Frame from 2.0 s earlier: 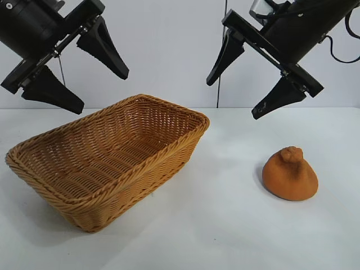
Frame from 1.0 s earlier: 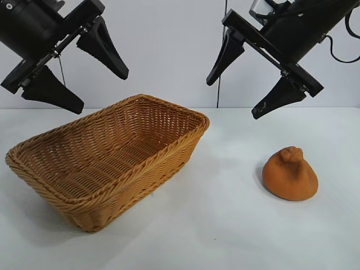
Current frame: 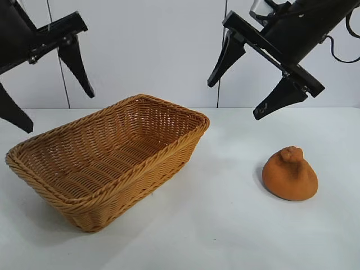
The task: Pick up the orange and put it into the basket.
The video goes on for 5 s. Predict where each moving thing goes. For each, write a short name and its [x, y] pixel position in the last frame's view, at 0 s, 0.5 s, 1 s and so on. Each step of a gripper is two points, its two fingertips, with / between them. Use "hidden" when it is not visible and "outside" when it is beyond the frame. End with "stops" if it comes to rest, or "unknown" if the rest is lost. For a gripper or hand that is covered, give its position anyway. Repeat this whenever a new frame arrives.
brown wicker basket: [108, 161] [108, 161] [108, 161] [110, 161] [123, 163] [131, 130] [156, 140] [155, 168] [155, 172] stops
robot's left gripper: [44, 128]/[84, 107] [9, 184]/[53, 161] [20, 217]/[60, 192] [30, 210]/[64, 188] [45, 203]/[50, 199] [51, 146]/[56, 143] [75, 139]/[79, 137] [80, 162]/[84, 161] [71, 166]/[97, 159] [29, 122]/[61, 119] outside
robot's right gripper: [217, 99]/[246, 118] [219, 102]/[247, 121] [219, 102]/[248, 121] [219, 102]/[248, 121] [219, 102]/[248, 121] [219, 103]/[248, 122] [220, 104]/[249, 123] [221, 106]/[250, 125] [221, 106]/[251, 125] [221, 107]/[251, 126] [231, 115]/[262, 132]

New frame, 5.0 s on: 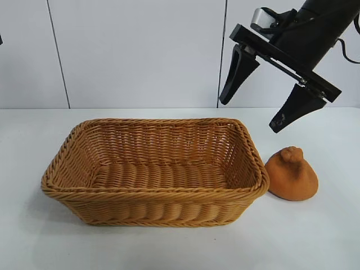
orange with knobby top: [290, 175] [290, 175] [290, 175] [290, 175] [290, 175] [289, 176] [288, 169] [273, 130] [249, 95] [187, 116] [174, 157]
robot's right gripper: [231, 115]/[262, 132] [250, 109]/[283, 121] [295, 120]/[331, 121] [286, 137]/[320, 139] [283, 154]/[317, 155] [285, 174]/[318, 174] [291, 184]/[296, 184] [300, 118]/[304, 118] [243, 104]/[246, 104] [157, 129]/[160, 129] [151, 171]/[174, 172]

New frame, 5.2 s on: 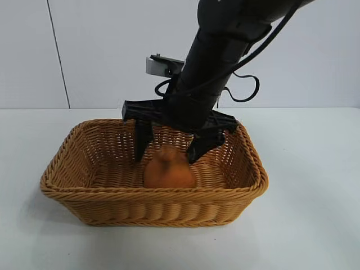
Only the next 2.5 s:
robot's right gripper: [149, 165]/[181, 166] [213, 106]/[247, 106] [319, 88]/[354, 90] [358, 120]/outside outside outside

